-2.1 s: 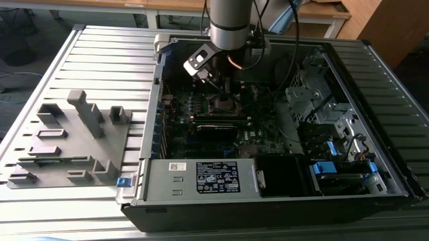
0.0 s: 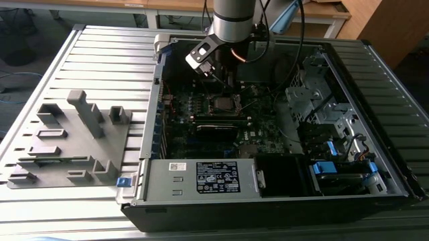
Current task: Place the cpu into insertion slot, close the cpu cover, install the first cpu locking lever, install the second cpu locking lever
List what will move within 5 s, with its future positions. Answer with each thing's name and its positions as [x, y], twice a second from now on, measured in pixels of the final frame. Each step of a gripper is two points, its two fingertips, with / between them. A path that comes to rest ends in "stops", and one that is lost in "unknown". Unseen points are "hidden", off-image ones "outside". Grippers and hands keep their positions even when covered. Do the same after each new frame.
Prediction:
gripper: [228, 95]/[228, 94] [228, 94]/[228, 94] [228, 94]/[228, 94] [228, 94]/[228, 94] [228, 93]/[228, 93] [229, 92]/[229, 92] [229, 90]/[229, 90] [229, 88]/[229, 88] [230, 86]/[230, 86] stops

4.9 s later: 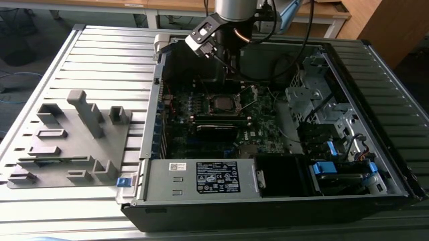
gripper: [230, 84]/[230, 84] [230, 84]/[230, 84] [231, 84]/[231, 84] [233, 84]/[233, 84] [235, 84]/[235, 84] [235, 84]/[235, 84] [233, 84]/[233, 84] [234, 84]/[234, 84] [237, 84]/[237, 84] [241, 84]/[241, 84] [244, 84]/[244, 84]

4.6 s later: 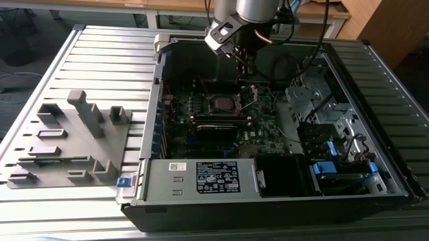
gripper: [241, 84]/[241, 84] [245, 84]/[245, 84] [249, 84]/[249, 84] [253, 84]/[253, 84] [257, 84]/[257, 84] [260, 84]/[260, 84] [264, 84]/[264, 84] [265, 84]/[265, 84] [264, 86]/[264, 86] [264, 88]/[264, 88] [263, 90]/[263, 90]

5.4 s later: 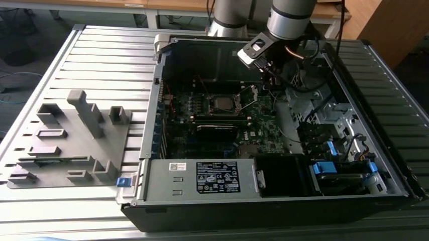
metal CPU socket cover: [247, 98] [247, 98] [247, 98] [247, 97] [245, 97] [242, 96] [231, 101] [225, 103] stops
gripper: [263, 91]/[263, 91] [263, 92]/[263, 92] [263, 92]/[263, 92] [261, 92]/[261, 92] [256, 92]/[256, 92] [250, 92]/[250, 92] [244, 92]/[244, 92] [239, 92]/[239, 92] stops

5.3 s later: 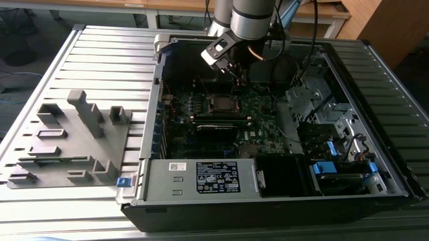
gripper: [237, 93]/[237, 93] [235, 93]/[235, 93] [230, 94]/[230, 93] [227, 95]/[227, 94] [225, 95]/[225, 95] stops

